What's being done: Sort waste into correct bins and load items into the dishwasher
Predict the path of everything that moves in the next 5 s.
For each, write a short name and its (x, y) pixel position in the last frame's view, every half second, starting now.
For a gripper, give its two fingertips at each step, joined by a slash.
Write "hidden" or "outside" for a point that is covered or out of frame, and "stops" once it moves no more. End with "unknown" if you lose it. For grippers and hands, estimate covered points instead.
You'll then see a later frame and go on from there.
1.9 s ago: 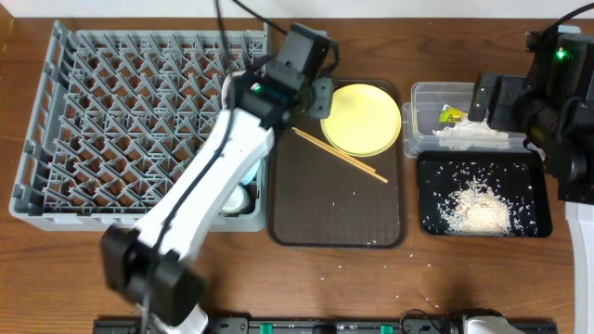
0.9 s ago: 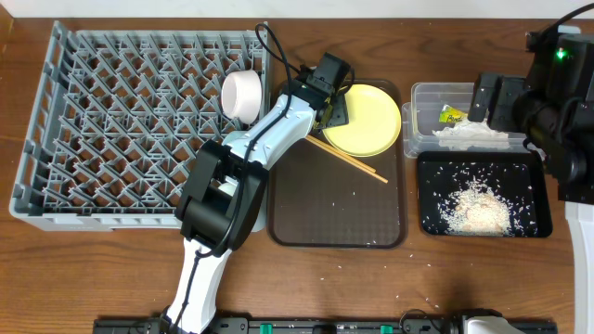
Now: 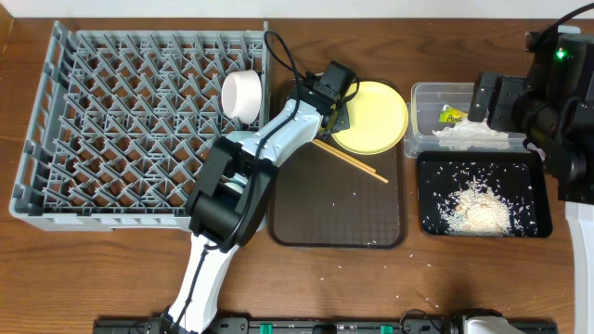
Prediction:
yellow plate: (368, 117) (357, 121) (356, 121) (356, 121) (356, 121) (356, 121) (362, 116) (351, 113) (325, 92) (260, 62) (214, 57)
wooden chopstick: (341, 157) (335, 167) (329, 177) stops
robot's left gripper: (328, 117)/(330, 117) (313, 104)/(315, 104) (314, 107)/(336, 108) (307, 120)/(329, 117) (315, 121)/(335, 117) (316, 122)/(336, 117) (326, 119)/(328, 119) (317, 118)/(318, 118) (286, 86)/(288, 86) (208, 40)/(210, 40) (126, 26)/(128, 26)

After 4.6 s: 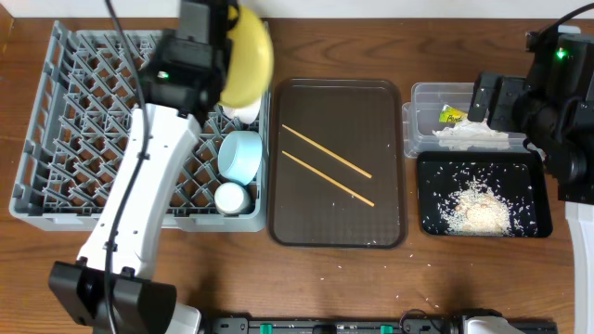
yellow plate: (242, 56) (207, 57) (187, 61) (191, 66) stops
wooden chopstick: (327, 151) (327, 151) (327, 151) (327, 151) (327, 151) (327, 151) (328, 151) (331, 149) (330, 143) (258, 114) (189, 129)
wooden chopstick: (328, 178) (328, 178) (328, 178) (328, 178) (328, 178) (328, 178) (323, 181) (294, 191) (278, 184) stops
robot's left gripper: (182, 38)/(184, 38) (130, 25)/(131, 26) (142, 35)/(143, 36) (142, 37)/(170, 46) (199, 64)/(230, 64) (319, 136)/(352, 135) (326, 151)/(345, 147) (332, 152)/(334, 152) (334, 151)/(335, 151) (243, 83)/(245, 84) (181, 131)/(183, 131)

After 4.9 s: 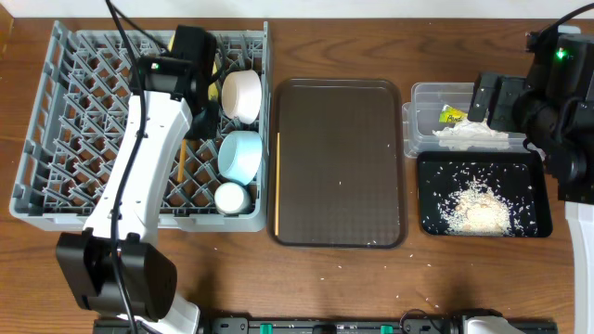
wooden chopstick: (187, 125) (202, 151) (210, 167) (210, 170) stops
robot's left gripper: (182, 126)/(184, 127) (186, 141)/(199, 144) (191, 121)/(213, 127) (283, 134)/(304, 143) (283, 164)/(301, 171) (278, 166)/(297, 174) (274, 168)/(293, 174) (275, 169)/(297, 176) (273, 190)/(298, 199) (276, 196)/(300, 205) (286, 181)/(309, 192)

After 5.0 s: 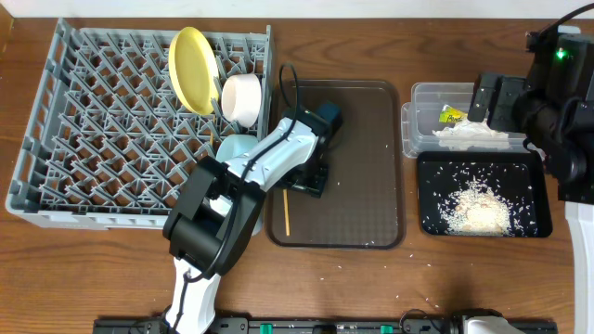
wooden chopstick: (285, 185) (285, 185) (284, 187) (283, 192) (231, 159) (191, 137) (202, 160) (206, 169) stops
robot's left gripper: (287, 182)/(310, 192) (280, 167)/(304, 175) (281, 174)/(292, 177) (282, 183)/(284, 184) (231, 122)/(233, 122) (183, 122)/(194, 125) (156, 115)/(181, 119) (100, 119)/(164, 113) stops
robot's right gripper: (478, 85)/(542, 92) (478, 85)/(542, 92) (478, 85)/(542, 92) (478, 85)/(542, 92) (478, 85)/(542, 92) (478, 85)/(542, 92) (478, 85)/(542, 92) (478, 85)/(542, 92) (478, 85)/(542, 92) (476, 127)/(538, 136) (444, 175)/(496, 177)

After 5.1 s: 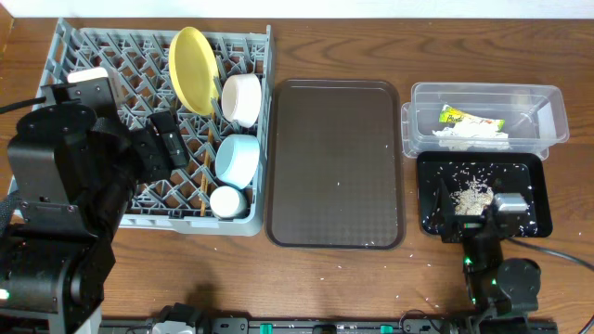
robot's left gripper: (101, 120)/(167, 113) (101, 120)/(167, 113) (101, 120)/(167, 113) (101, 120)/(167, 113) (85, 141)/(150, 129) (117, 177)/(168, 164) (134, 193)/(182, 182) (137, 193)/(184, 183) (142, 196)/(189, 187) stops
robot's right gripper: (441, 179)/(493, 181) (435, 188)/(484, 189) (429, 191)/(478, 189) stops

